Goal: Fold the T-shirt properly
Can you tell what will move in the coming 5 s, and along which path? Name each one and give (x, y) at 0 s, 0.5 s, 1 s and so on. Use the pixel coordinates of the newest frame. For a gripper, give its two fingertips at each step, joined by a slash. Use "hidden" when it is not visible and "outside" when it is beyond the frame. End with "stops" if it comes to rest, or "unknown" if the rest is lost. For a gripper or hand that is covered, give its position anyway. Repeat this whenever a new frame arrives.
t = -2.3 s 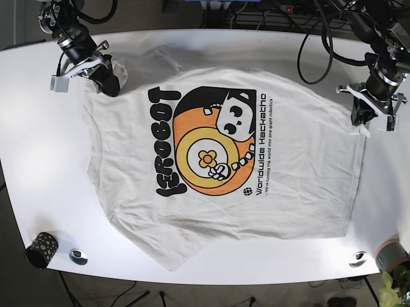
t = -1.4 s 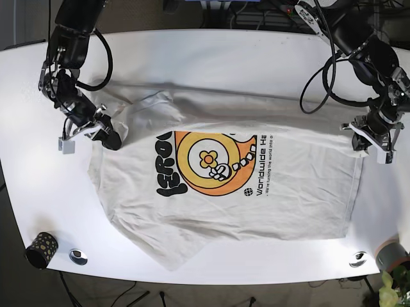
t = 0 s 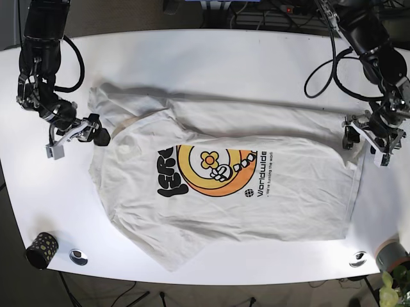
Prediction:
white printed T-shirt: (219, 169) (220, 169) (220, 169) (219, 169) (221, 167) (224, 161) (239, 129) (243, 125) stops
robot's left gripper: (371, 149)/(347, 145) (371, 140)/(346, 134) (375, 137)/(350, 132) (387, 135)/(364, 134) (365, 137)/(356, 136) (364, 124)/(363, 124) (379, 93)/(378, 93) (407, 93)/(388, 90) (382, 116)/(361, 111) (374, 103)/(354, 98) (391, 119)/(371, 115)
robot's right gripper: (105, 144)/(90, 140) (106, 116)/(87, 116) (114, 109)/(93, 112) (113, 109)/(93, 111) (108, 109)/(99, 110) (106, 100)/(104, 101) (110, 73)/(107, 74) (117, 74)/(99, 79) (139, 79)/(117, 85) (162, 72)/(141, 80) (162, 77)/(142, 85)

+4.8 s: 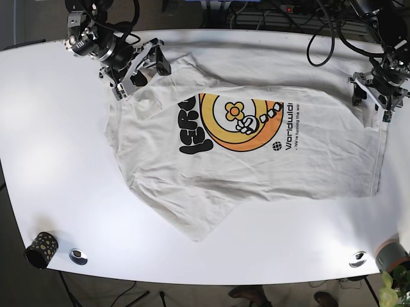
robot's left gripper: (378, 111)/(358, 107) (406, 128)/(387, 125) (406, 126)/(387, 124) (405, 126)/(386, 123) (394, 120)/(374, 116) (368, 115)/(348, 109) (369, 106)/(349, 100) (371, 107)/(350, 101) (371, 111)/(349, 105) (373, 102)/(351, 95) (391, 92)/(370, 87)
robot's right gripper: (165, 76)/(143, 85) (162, 89)/(142, 96) (154, 130)/(153, 130) (154, 152)/(139, 157) (151, 135)/(125, 145) (155, 80)/(138, 88) (183, 99)/(174, 104) (185, 138)/(177, 142) (140, 102)/(116, 111) (114, 73)/(90, 79) (116, 66)/(94, 69)

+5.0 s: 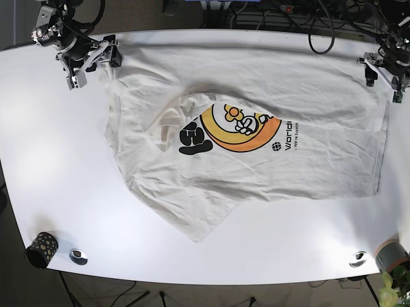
white printed T-shirt: (242, 125) (242, 125) (242, 125) (242, 125) (244, 119) (246, 109) stops
robot's left gripper: (391, 92)/(370, 87) (390, 80)/(370, 77) (400, 81)/(381, 78) (388, 84)/(379, 83) (384, 75)/(383, 74) (398, 66)/(383, 63) (405, 96)/(384, 92) (392, 129)/(371, 124) (392, 144)/(372, 141) (382, 152)/(361, 148) (394, 159)/(373, 160)
robot's right gripper: (116, 66)/(94, 69) (120, 67)/(98, 70) (120, 67)/(98, 70) (118, 67)/(100, 69) (111, 58)/(109, 58) (115, 51)/(106, 52) (115, 84)/(93, 86) (108, 122)/(86, 123) (115, 155)/(96, 155) (128, 171)/(109, 170) (151, 176)/(133, 176)

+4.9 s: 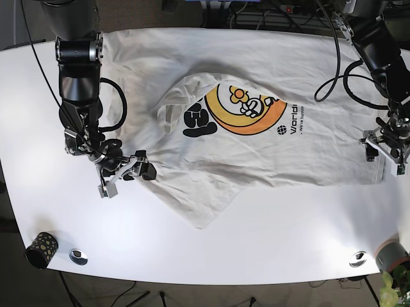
white printed T-shirt: (246, 109) (246, 109) (246, 109) (246, 109) (247, 111) (247, 113) (247, 108) (247, 95) (247, 82) (245, 76) (244, 74)
robot's left gripper: (393, 160)/(372, 161) (406, 162)/(388, 170) (396, 164)/(379, 172) (379, 171)/(373, 172) (378, 180)/(377, 180) (377, 179)/(376, 179) (389, 164)/(389, 164) (397, 155)/(396, 155) (399, 123)/(398, 123) (394, 98)/(393, 98) (394, 93)/(393, 93)
robot's right gripper: (150, 175)/(132, 175) (144, 174)/(138, 174) (150, 173)/(147, 174) (149, 173)/(146, 173) (148, 175)/(145, 176) (145, 181)/(142, 182) (125, 175)/(122, 176) (123, 152)/(120, 154) (120, 121)/(117, 123) (129, 93)/(126, 95) (118, 90)/(115, 91)

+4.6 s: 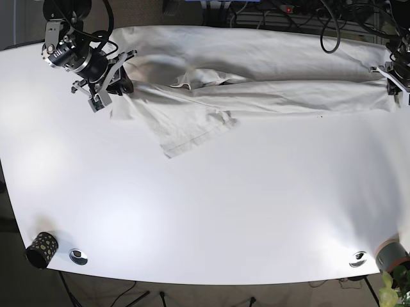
robot's left gripper: (394, 96)/(393, 96) (393, 92)/(390, 92) (402, 102)/(382, 99) (386, 101)/(367, 97) (384, 99)/(364, 95) (384, 99)/(364, 95) (379, 94)/(359, 90) (378, 99)/(359, 96) (378, 104)/(360, 100) (378, 104)/(359, 100) (379, 112)/(360, 107)
robot's right gripper: (127, 92)/(124, 94) (119, 89)/(114, 91) (137, 96)/(112, 106) (164, 126)/(140, 137) (162, 142)/(141, 148) (194, 135)/(173, 142) (183, 137)/(182, 137) (164, 109)/(163, 110) (149, 83)/(148, 83) (136, 69)/(135, 69) (135, 59)/(113, 64)

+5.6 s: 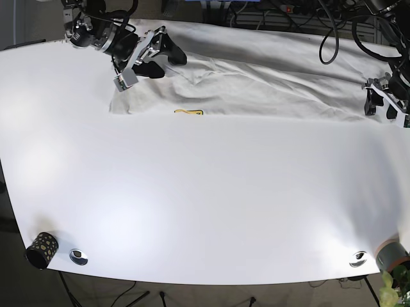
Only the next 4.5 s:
white printed T-shirt: (247, 74) (242, 95) (238, 116) (227, 118) (227, 118) (226, 119) (225, 120) (224, 120) (201, 122) (197, 123)
robot's left gripper: (390, 117)/(371, 114) (379, 99)/(361, 96) (373, 119)/(355, 115) (387, 121)/(367, 120) (391, 121)/(367, 124) (378, 114)/(356, 119) (357, 117)/(355, 117) (342, 127)/(340, 126) (269, 137)/(266, 136) (237, 132)/(235, 130)
robot's right gripper: (181, 64)/(161, 74) (183, 61)/(161, 72) (155, 109)/(134, 115) (140, 113)/(119, 118) (142, 112)/(121, 117) (144, 113)/(122, 118) (145, 114)/(124, 118) stops

